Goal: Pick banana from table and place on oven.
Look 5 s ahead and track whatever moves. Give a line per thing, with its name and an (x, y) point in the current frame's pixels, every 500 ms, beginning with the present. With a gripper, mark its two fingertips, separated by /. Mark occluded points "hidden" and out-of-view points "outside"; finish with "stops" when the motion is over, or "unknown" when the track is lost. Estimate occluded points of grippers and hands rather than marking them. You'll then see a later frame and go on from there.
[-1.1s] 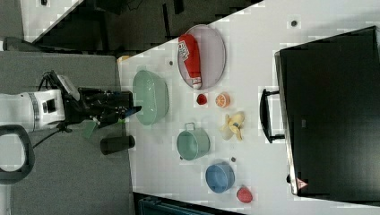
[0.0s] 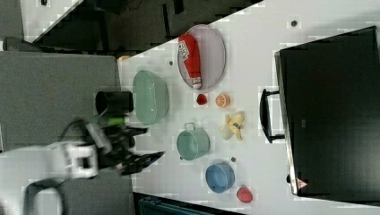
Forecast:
yellow plush peeled banana: (233, 125) (233, 125) (233, 125) (233, 125) (233, 125) (207, 121) (181, 117) (167, 115) (156, 113) (209, 117) (262, 121)
black robot gripper: (148, 129)/(164, 153) (182, 122)/(198, 142) (210, 119)/(224, 137) (221, 123)/(234, 138) (226, 125)/(238, 136) (201, 122)/(212, 131) (175, 118)/(186, 127) (160, 116)/(171, 126) (148, 115)/(159, 125) (200, 118)/(211, 129) (252, 120)/(262, 132)

